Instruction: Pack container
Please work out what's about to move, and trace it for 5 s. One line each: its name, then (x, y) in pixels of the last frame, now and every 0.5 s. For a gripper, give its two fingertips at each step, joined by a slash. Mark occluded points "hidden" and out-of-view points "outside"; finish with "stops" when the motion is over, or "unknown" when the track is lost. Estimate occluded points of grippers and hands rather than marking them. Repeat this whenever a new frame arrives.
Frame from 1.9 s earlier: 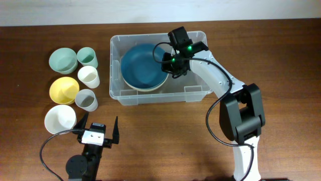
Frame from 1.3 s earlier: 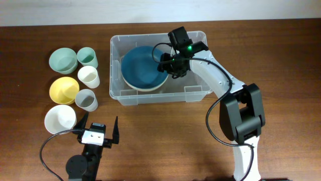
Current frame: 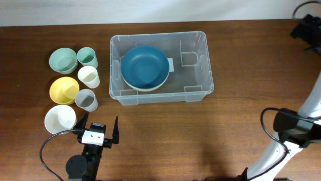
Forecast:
robot's left gripper: (88, 113)/(115, 117) (88, 113)/(115, 117) (88, 113)/(115, 117) (88, 113)/(115, 117) (88, 113)/(115, 117) (80, 109)/(110, 112) (50, 93)/(87, 93) (40, 88)/(72, 83) (15, 125)/(38, 102) (38, 132)/(57, 111) (41, 144)/(58, 122)
robot's right gripper: (297, 37)/outside (281, 67)/(307, 81) (293, 64)/(319, 79) (302, 68)/outside stops

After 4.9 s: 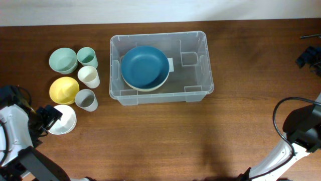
white bowl: (61, 120) (61, 120) (61, 120) (61, 119) (59, 120) (45, 127) (42, 110) (111, 67) (167, 58) (187, 64) (185, 61)
robot's left gripper: (42, 142)/(59, 121) (44, 144)/(61, 123) (47, 143)/(62, 123) (54, 135)/(58, 130) (55, 134)/(55, 133) (43, 147)/(43, 146) (24, 125)/(24, 125) (85, 62)/(86, 62) (170, 54)/(172, 54) (175, 60)/(176, 60) (172, 57)/(174, 57)

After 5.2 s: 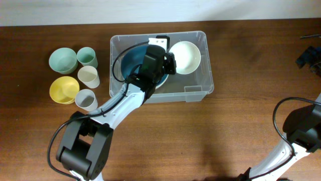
white bowl: (185, 58) (184, 60) (184, 62) (184, 66) (184, 70) stops
robot's left gripper: (171, 53)/(172, 53) (172, 53)/(173, 53) (171, 57)/(173, 57) (172, 57)/(174, 57) (172, 59)/(176, 59) (170, 47)/(184, 49) (120, 27)/(146, 28) (29, 79)/(54, 61) (47, 107)/(64, 88) (51, 112)/(66, 92) (50, 118)/(62, 97)

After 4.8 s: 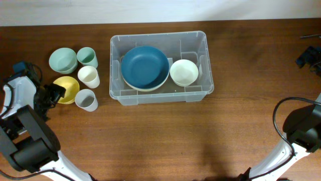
yellow bowl: (64, 90) (64, 90) (61, 93) (57, 98) (32, 103) (78, 62) (140, 24) (191, 51) (187, 59) (184, 66) (184, 68)
robot's left gripper: (50, 118)/(63, 97) (51, 115)/(61, 99) (56, 105)/(56, 105) (54, 109)/(54, 109) (26, 124)/(26, 124) (31, 65)/(31, 65) (139, 32)/(139, 32) (177, 53)/(177, 53) (172, 59)/(172, 59) (170, 66)/(170, 66) (172, 67)/(172, 67)

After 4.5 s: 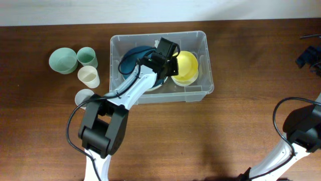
robot's left gripper: (170, 66)/(170, 66) (172, 67)/(172, 67) (172, 67)/(172, 67) (170, 67)/(174, 67) (173, 56)/(173, 56) (169, 58)/(172, 58) (114, 47)/(128, 45) (37, 68)/(58, 52) (46, 75)/(62, 57) (54, 81)/(68, 63) (53, 85)/(66, 68)

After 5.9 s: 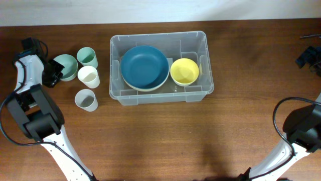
mint green bowl: (65, 68) (48, 57) (59, 28) (132, 22) (183, 43) (185, 58) (185, 64) (185, 69) stops
robot's left gripper: (60, 79)/(60, 79) (42, 67)/(42, 67) (47, 39)/(47, 38) (135, 30)/(135, 30) (173, 44)/(174, 44) (172, 59)/(172, 59) (174, 63)/(174, 63) (173, 64)/(176, 65) (170, 62)/(178, 63) (126, 37)/(144, 38) (64, 39)/(92, 34)

